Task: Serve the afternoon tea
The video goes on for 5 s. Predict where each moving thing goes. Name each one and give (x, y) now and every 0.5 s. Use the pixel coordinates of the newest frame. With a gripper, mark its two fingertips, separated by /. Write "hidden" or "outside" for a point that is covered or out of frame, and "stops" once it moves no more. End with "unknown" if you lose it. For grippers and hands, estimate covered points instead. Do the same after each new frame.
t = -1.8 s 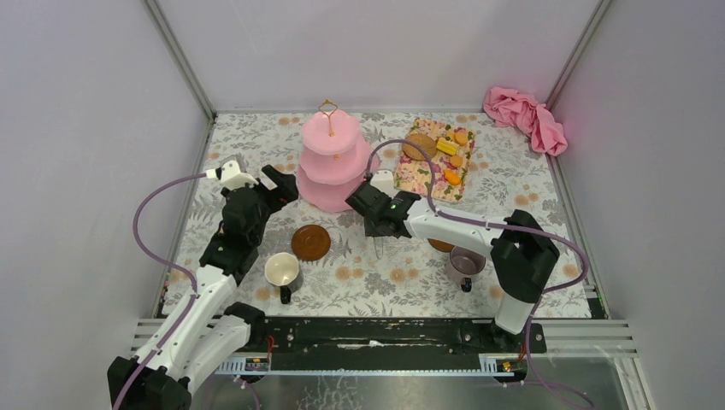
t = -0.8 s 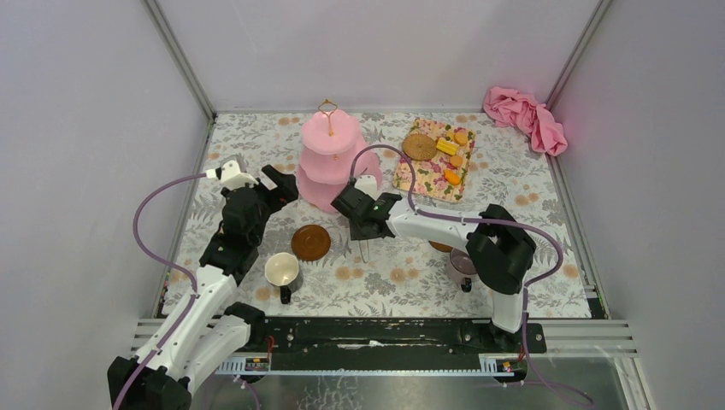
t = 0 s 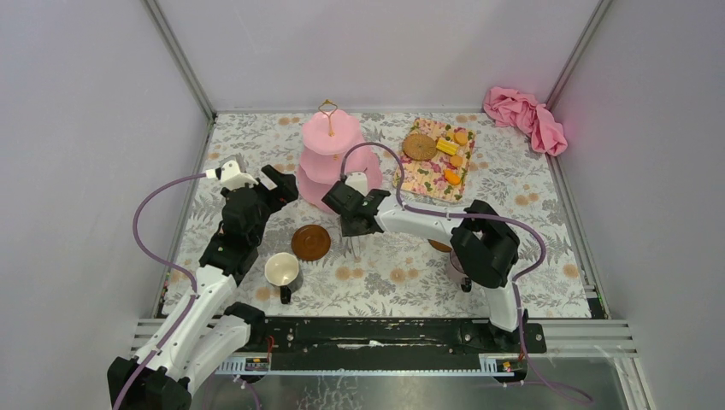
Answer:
metal tongs with black tips: (350, 222) (349, 221) (349, 221) (352, 222) (356, 226) (372, 232) (395, 228) (411, 215) (426, 193) (435, 179) (430, 179)
robot's right gripper: (349, 230)/(357, 229) (349, 230)/(359, 229) (347, 230)/(360, 228) (349, 231)/(362, 229) (353, 234)/(366, 232) (369, 238)/(382, 236) (391, 231)/(405, 233) (409, 220)/(422, 222) (422, 197)/(436, 201) (430, 182)/(443, 187) (429, 183)/(442, 188)

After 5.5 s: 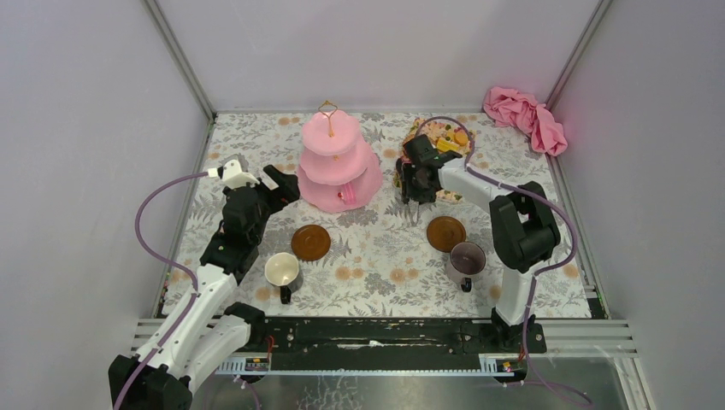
metal tongs with black tips: (407, 191) (403, 202) (399, 206) (398, 208) (397, 209) (398, 213) (399, 217) (401, 221) (403, 225) (410, 217) (420, 201)
robot's right gripper: (405, 202)/(418, 203) (401, 214)/(415, 214) (396, 219)/(410, 218) (394, 218)/(412, 217) (390, 216)/(411, 215) (392, 213)/(409, 213) (392, 212)/(408, 213) (396, 219)/(411, 219) (399, 230)/(414, 229) (393, 221)/(408, 220) (394, 211)/(408, 210)

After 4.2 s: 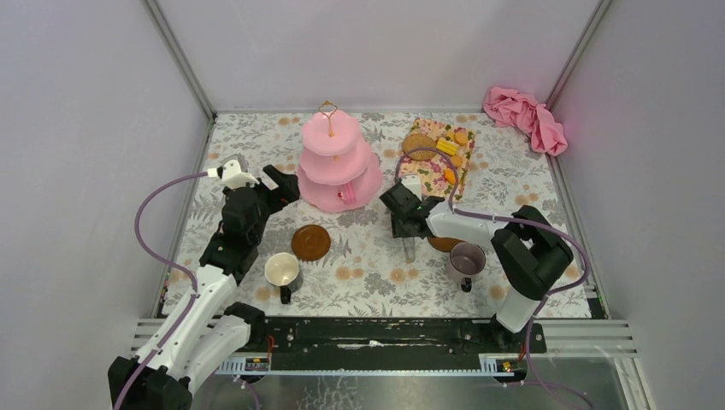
metal tongs with black tips: (403, 227) (414, 210) (424, 194) (434, 179) (439, 170) (445, 170) (449, 167) stops
robot's right gripper: (399, 231)/(414, 229) (391, 216)/(406, 215) (403, 202)/(418, 202) (431, 181)/(445, 184) (436, 176)/(452, 180) (440, 177)/(455, 180) (445, 172)/(459, 176) (446, 167)/(460, 171) (447, 170)/(460, 174) (444, 167)/(458, 171) (443, 168)/(453, 171)

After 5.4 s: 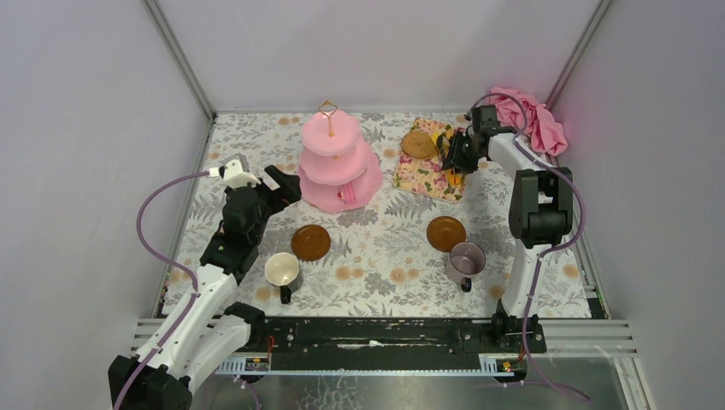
metal tongs with black tips: (449, 162) (448, 165) (447, 166) (447, 169) (445, 171) (437, 171) (412, 197) (384, 228) (354, 239) (338, 237) (331, 235)
yellow cake piece: (446, 145) (446, 145) (443, 146) (442, 147) (439, 148) (431, 145) (403, 171) (370, 200) (339, 214) (322, 213) (315, 212)
robot's right gripper: (443, 169)/(451, 172) (443, 171)/(451, 174) (441, 174)/(449, 176) (442, 176)/(450, 179) (442, 177)/(450, 180) (436, 177)/(444, 178) (411, 206)/(420, 205) (383, 242)/(393, 240) (354, 254)/(363, 250) (337, 252)/(346, 248) (330, 252)/(339, 247)

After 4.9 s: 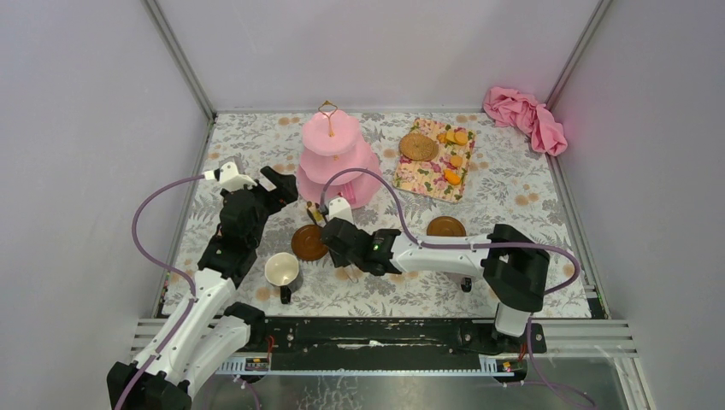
metal tongs with black tips: (332, 236) (327, 233) (326, 227) (329, 226) (332, 223) (333, 221) (334, 219) (333, 217) stops
pink cake slice: (347, 194) (347, 194) (347, 194) (347, 194) (345, 194) (342, 194) (340, 195) (335, 194) stops
yellow cake piece: (316, 213) (310, 210) (311, 204) (315, 202) (318, 200) (319, 198) (320, 196) (319, 193) stops
robot's right gripper: (332, 253)/(341, 248) (328, 250)/(336, 246) (326, 244)/(334, 240) (329, 242)/(338, 239) (330, 239)/(339, 237) (330, 235)/(338, 233) (332, 233)/(340, 231) (332, 234)/(340, 233) (329, 230)/(337, 228) stops

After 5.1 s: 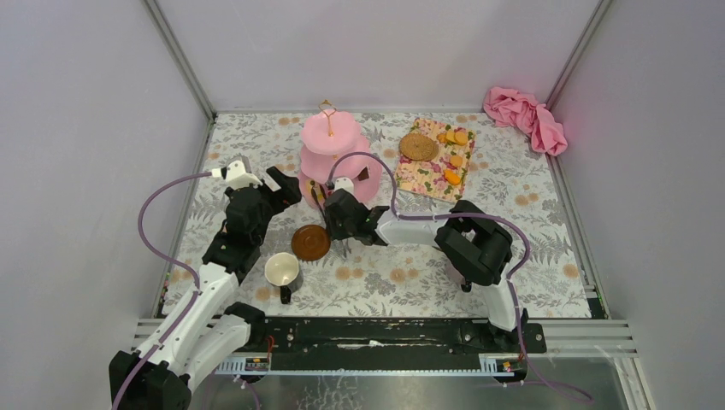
metal tongs with black tips: (330, 215) (328, 216) (330, 216) (331, 216) (334, 218) (340, 221) (344, 220) (338, 216) (330, 213) (327, 209) (327, 208)
yellow cake piece: (316, 190) (315, 191) (316, 191) (318, 191) (321, 193) (328, 193) (333, 192) (327, 191) (322, 191) hidden hidden
robot's right gripper: (328, 231)/(336, 228) (327, 231)/(337, 228) (326, 230)/(336, 228) (327, 227)/(335, 225) (331, 229)/(339, 228) (339, 232)/(347, 230) (343, 230)/(352, 228) (335, 224)/(344, 222) (329, 225)/(337, 223) (326, 218)/(334, 217) (325, 215)/(333, 214)

